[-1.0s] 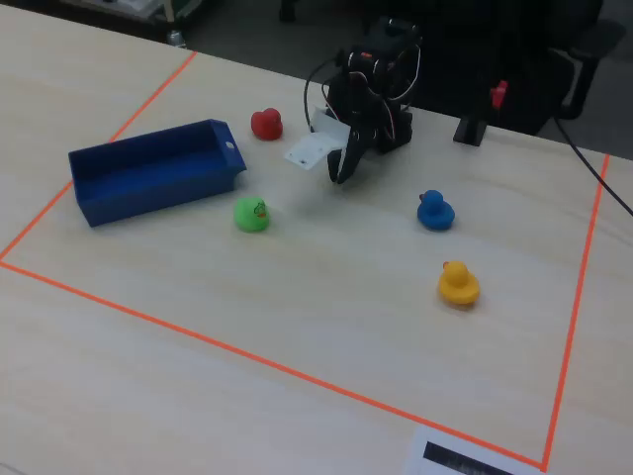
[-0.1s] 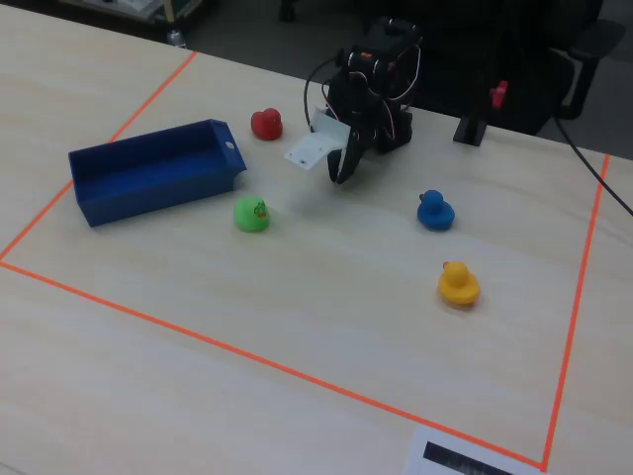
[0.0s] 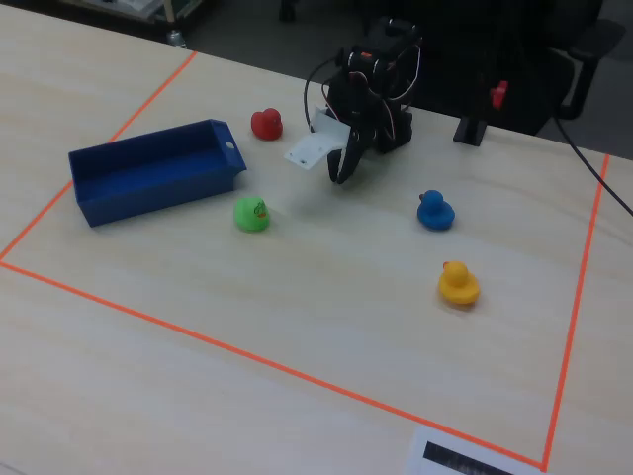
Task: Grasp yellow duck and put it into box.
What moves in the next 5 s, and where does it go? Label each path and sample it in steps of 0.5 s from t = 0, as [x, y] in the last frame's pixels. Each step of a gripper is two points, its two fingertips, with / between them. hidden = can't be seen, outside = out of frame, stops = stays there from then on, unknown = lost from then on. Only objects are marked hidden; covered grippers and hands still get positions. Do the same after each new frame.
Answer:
gripper: [336, 184]/[336, 184] [336, 184]/[336, 184] [336, 184]/[336, 184] [329, 171]/[332, 172] [348, 164]/[384, 177] [396, 201]/[440, 215] [428, 231]/[474, 247] [445, 247]/[492, 264] [447, 262]/[494, 278] [443, 273]/[489, 288] [441, 282]/[447, 284]

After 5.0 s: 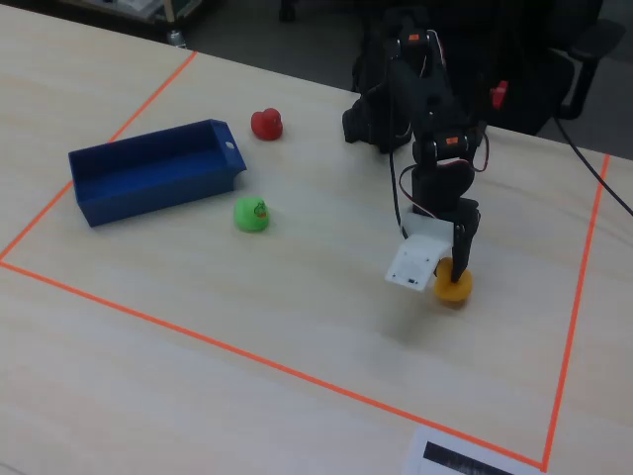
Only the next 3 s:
yellow rubber duck: [452, 281] [315, 189] [143, 109] [169, 161] [169, 171] [162, 170] [158, 170]
gripper: [441, 282]/[447, 284] [314, 193]/[318, 195] [144, 103]/[143, 105] [160, 126]/[159, 131] [192, 115]/[192, 117] [339, 159]/[339, 159] [337, 179]/[337, 179]

